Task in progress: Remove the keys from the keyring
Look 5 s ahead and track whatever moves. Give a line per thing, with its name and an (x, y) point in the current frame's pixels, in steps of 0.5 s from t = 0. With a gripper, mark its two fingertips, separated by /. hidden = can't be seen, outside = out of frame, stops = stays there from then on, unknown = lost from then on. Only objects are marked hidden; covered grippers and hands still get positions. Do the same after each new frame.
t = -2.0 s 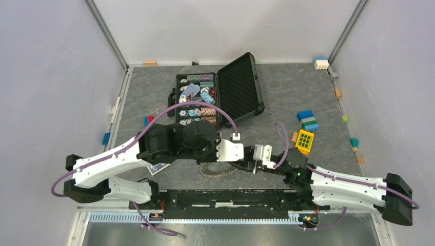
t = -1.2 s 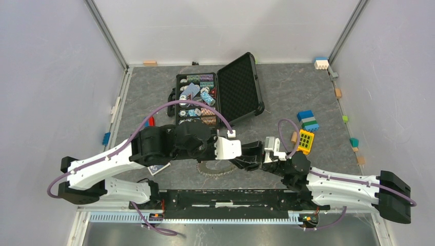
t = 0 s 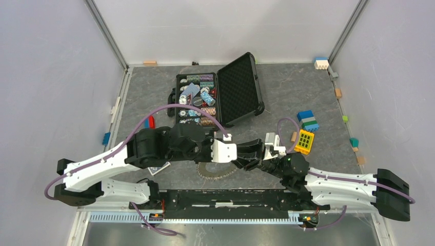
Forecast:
large metal keyring with keys: (217, 162) (219, 165) (218, 167) (216, 167) (213, 164) (210, 159) (209, 158) (208, 164) (212, 170) (216, 177) (214, 173)
robot's left gripper: (220, 148)/(220, 148) (218, 151)/(218, 151) (216, 152)/(216, 152) (214, 152)/(214, 152) (215, 152)/(215, 152) (214, 152)/(214, 152) (215, 154)/(215, 154) (209, 159)/(209, 159) (210, 162)/(210, 162) (212, 159)/(212, 159) (212, 159)/(212, 159)
robot's right gripper: (222, 149)/(223, 145) (222, 150)/(223, 146) (220, 151)/(220, 147) (216, 151)/(217, 147) (214, 153)/(215, 150) (214, 153)/(215, 149) (218, 158)/(223, 140) (222, 159)/(224, 147) (215, 161)/(217, 152) (214, 166)/(214, 159) (212, 166)/(213, 159)

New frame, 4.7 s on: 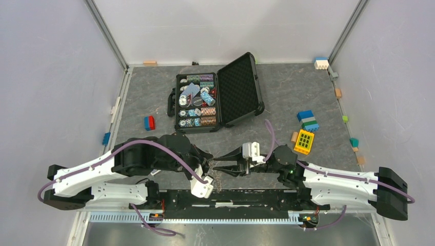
robot's right gripper: (213, 167)/(213, 160) (212, 165)/(212, 160) (212, 163)/(212, 162) (212, 162)/(212, 162) (213, 166)/(213, 166) (214, 168)/(214, 168) (216, 168)/(216, 168) (217, 163)/(217, 163) (216, 160)/(216, 160) (214, 156)/(214, 156) (216, 154)/(216, 154)

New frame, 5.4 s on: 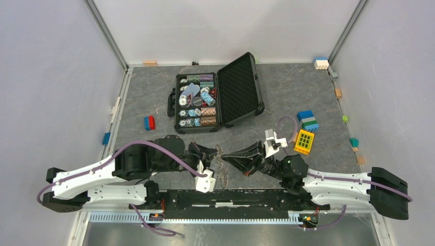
robot's right gripper: (222, 154)/(222, 154) (229, 148)/(229, 146) (217, 161)/(218, 152) (215, 161)/(216, 155) (217, 160)/(218, 155) (217, 159)/(217, 157) (218, 158)/(218, 158) (224, 156)/(224, 156) (225, 161)/(226, 156) (217, 166)/(218, 156) (215, 162)/(216, 156)

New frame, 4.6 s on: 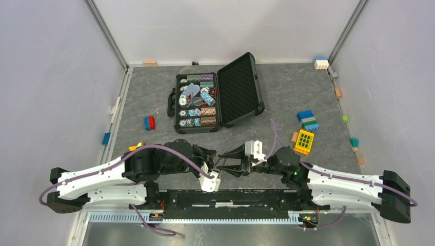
robot's left gripper: (216, 153)/(216, 153) (216, 154)/(216, 154) (216, 153)/(216, 153) (217, 152)/(217, 152) (220, 152)/(220, 152) (215, 150)/(215, 150) (216, 151)/(216, 151) (215, 158)/(215, 158) (220, 162)/(220, 162) (222, 163)/(222, 163) (218, 151)/(218, 151)
robot's right gripper: (216, 166)/(218, 156) (215, 161)/(216, 158) (216, 159)/(216, 159) (219, 158)/(219, 158) (223, 157)/(223, 157) (228, 159)/(229, 153) (220, 162)/(221, 152) (219, 169)/(220, 156) (228, 167)/(229, 154) (237, 163)/(240, 151) (239, 166)/(242, 155)

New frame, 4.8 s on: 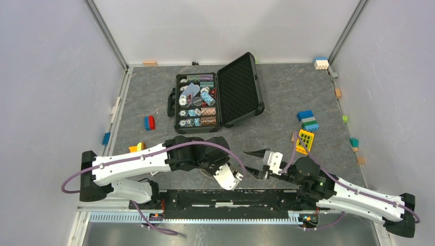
large metal keyring with keys: (213, 166) (222, 170) (227, 172) (224, 176) (224, 181) (226, 183) (223, 183) stops
robot's left gripper: (217, 154)/(217, 154) (221, 148)/(221, 148) (221, 149)/(221, 149) (222, 161)/(222, 161) (224, 165)/(224, 165) stops
robot's right gripper: (239, 164)/(242, 153) (238, 168)/(241, 157) (236, 168)/(238, 158) (235, 173)/(237, 161) (232, 179)/(232, 168) (232, 167)/(234, 157) (231, 184)/(230, 171) (230, 175)/(232, 164) (226, 179)/(226, 167) (223, 180)/(224, 168) (221, 181)/(221, 169)

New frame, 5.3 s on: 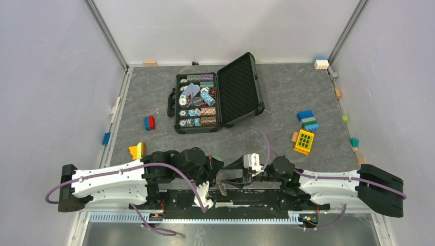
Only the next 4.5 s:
large metal keyring with keys: (221, 183) (224, 185) (223, 184) (223, 183) (224, 185) (227, 183) (230, 177) (229, 178) (228, 179) (226, 184)
robot's right gripper: (220, 181)/(220, 169) (220, 178)/(220, 175) (219, 179)/(219, 175) (218, 177)/(218, 174) (219, 174)/(219, 174) (225, 171)/(225, 171) (231, 163)/(231, 163) (228, 172)/(229, 165) (223, 177)/(224, 170) (219, 178)/(219, 170)

